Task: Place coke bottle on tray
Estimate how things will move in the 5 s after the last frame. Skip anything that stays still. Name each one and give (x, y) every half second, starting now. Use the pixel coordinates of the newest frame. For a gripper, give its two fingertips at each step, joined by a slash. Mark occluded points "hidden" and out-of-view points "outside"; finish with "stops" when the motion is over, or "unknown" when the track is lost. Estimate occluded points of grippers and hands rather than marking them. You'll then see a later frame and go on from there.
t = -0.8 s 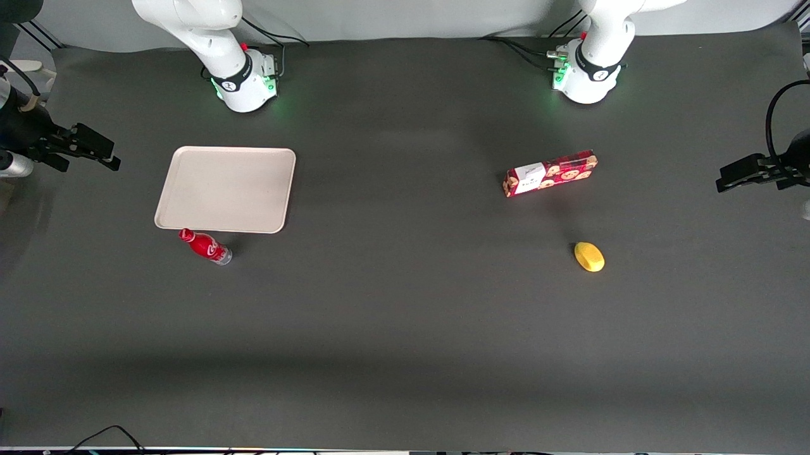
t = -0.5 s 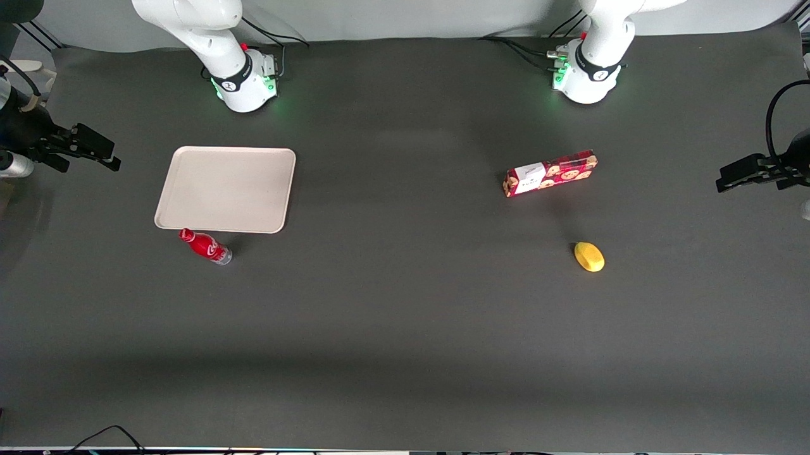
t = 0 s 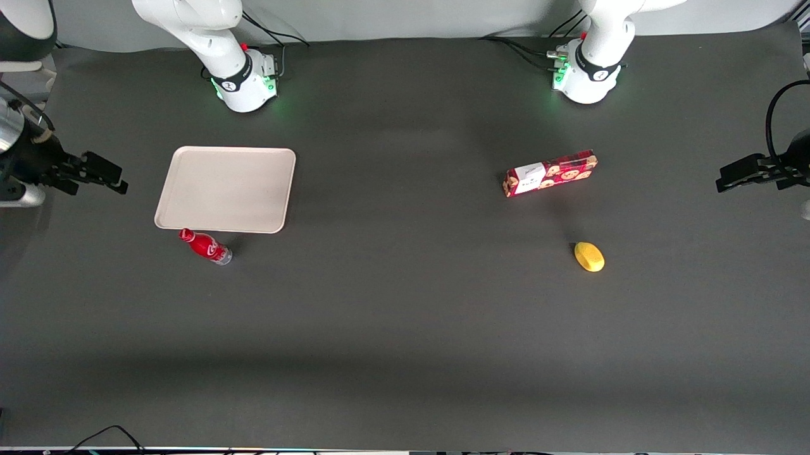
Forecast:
red coke bottle: (208, 248) (208, 248) (208, 248) (208, 248) (208, 248) (208, 248) (208, 248) (201, 253) (180, 238) (152, 210) (124, 182)
gripper: (80, 192)/(125, 191) (131, 235)/(170, 234) (165, 236)/(201, 235) (170, 236)/(206, 234) (175, 235)/(209, 234) (180, 238)/(208, 236) (189, 239)/(202, 238) (187, 241)/(200, 241) (150, 239)/(165, 239) (79, 199)/(97, 200) (70, 158)/(87, 159)

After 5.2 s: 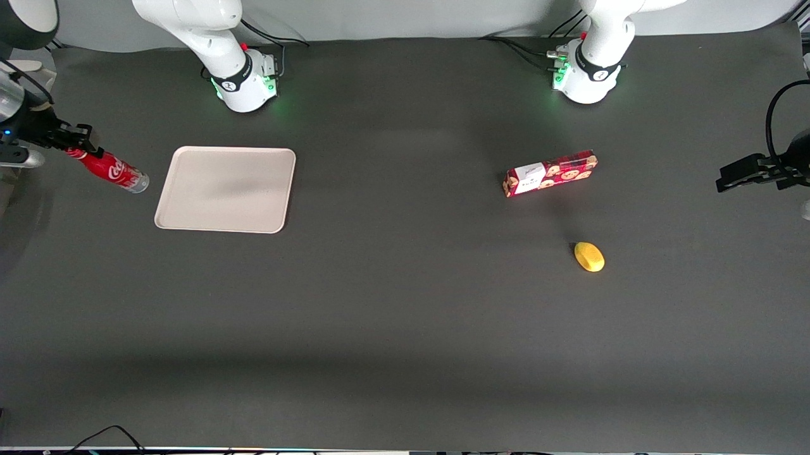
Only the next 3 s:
red coke bottle: (113, 171) (141, 173) (156, 178) (161, 184) stops
gripper: (85, 154)/(101, 155) (116, 160)/(130, 160) (133, 165)/(146, 164) (141, 173)/(153, 172) (139, 174)/(158, 173) (125, 177)/(160, 174) (73, 179)/(116, 175)

